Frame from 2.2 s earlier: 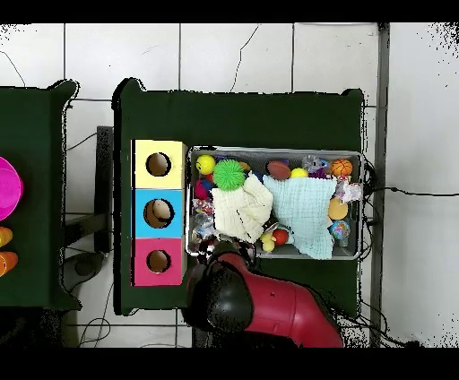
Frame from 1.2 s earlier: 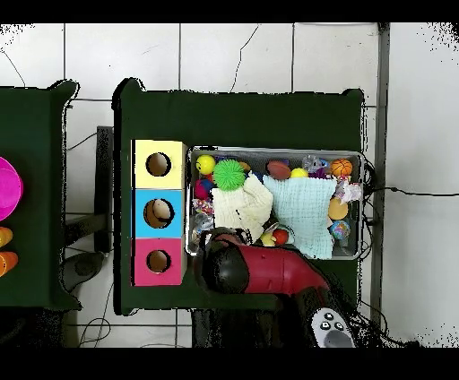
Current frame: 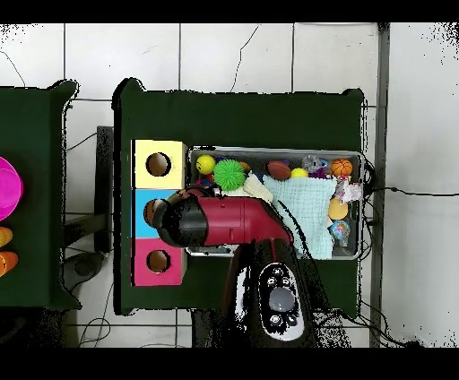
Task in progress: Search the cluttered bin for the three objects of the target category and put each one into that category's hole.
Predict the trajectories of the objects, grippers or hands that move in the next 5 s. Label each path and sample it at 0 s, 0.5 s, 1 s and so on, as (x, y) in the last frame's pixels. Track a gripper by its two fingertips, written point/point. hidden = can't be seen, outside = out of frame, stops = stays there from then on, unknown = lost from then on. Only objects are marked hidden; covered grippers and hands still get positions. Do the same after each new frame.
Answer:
gripper: (200, 190)/(215, 187) (216, 188)/(232, 187) (224, 196)/(238, 195) (213, 204)/(227, 202) (212, 204)/(226, 202) (209, 206)/(222, 204) (209, 210)/(222, 208) (210, 218)/(223, 215) (213, 218)/(226, 216) (211, 209)/(224, 207) (204, 215)/(217, 214)

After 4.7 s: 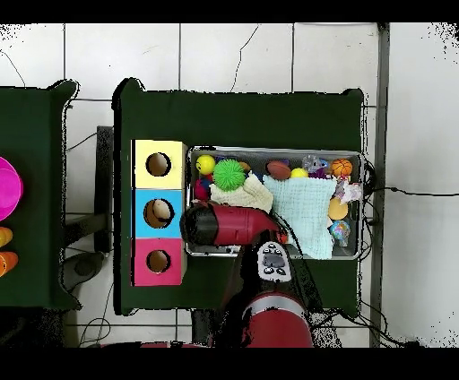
gripper: (210, 209)/(223, 207) (203, 217)/(216, 216) (201, 221)/(214, 221) (197, 232)/(210, 235) (200, 235)/(213, 238) (218, 233)/(231, 237) (224, 232)/(236, 236) (216, 230)/(229, 234) (212, 225)/(225, 229) (210, 221)/(223, 225) (203, 220)/(216, 224)

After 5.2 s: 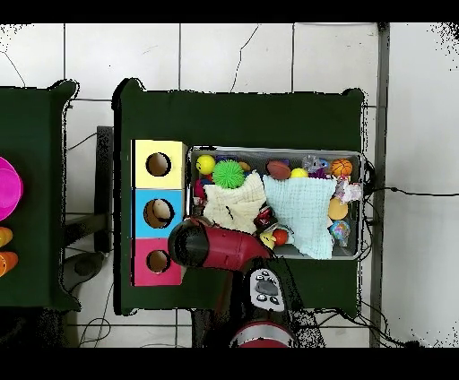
gripper: (199, 220)/(212, 224) (199, 220)/(212, 223) (200, 220)/(213, 222) (200, 219)/(213, 222) (200, 219)/(213, 222) (200, 219)/(213, 222) (199, 220)/(213, 222) (200, 220)/(213, 223) (202, 221)/(215, 224) (207, 219)/(208, 219) (208, 220)/(208, 220)

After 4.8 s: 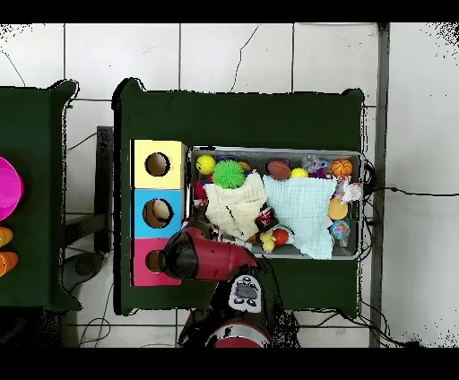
gripper: (208, 220)/(208, 220) (208, 220)/(208, 220) (204, 219)/(212, 221) (202, 218)/(215, 221) (203, 218)/(216, 220) (205, 216)/(217, 218) (208, 216)/(217, 218) (210, 216)/(216, 217) (210, 215)/(215, 216) (209, 226)/(209, 226) (204, 231)/(204, 231)

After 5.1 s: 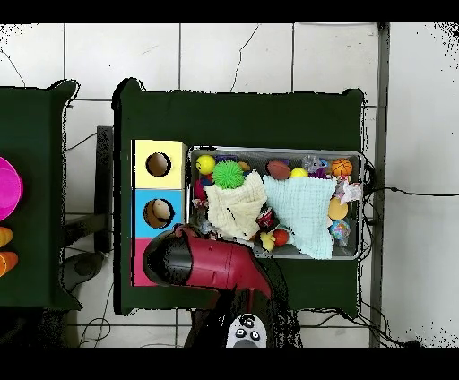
gripper: (204, 230)/(204, 230) (207, 221)/(207, 221) (210, 220)/(210, 220) (205, 227)/(210, 228) (201, 227)/(214, 229) (201, 229)/(214, 231) (203, 227)/(216, 229) (205, 222)/(217, 223) (206, 221)/(219, 223) (212, 221)/(214, 222) (214, 221)/(214, 221)

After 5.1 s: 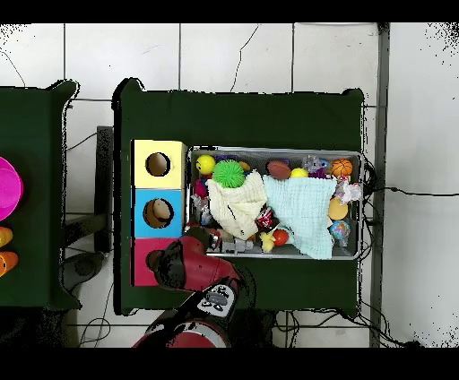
gripper: (214, 222)/(214, 222) (202, 237)/(202, 237) (196, 233)/(196, 233) (211, 221)/(211, 221) (208, 225)/(219, 228) (207, 225)/(220, 229) (202, 221)/(215, 225) (200, 210)/(213, 214) (198, 214)/(211, 218) (200, 214)/(213, 217) (201, 212)/(214, 215)

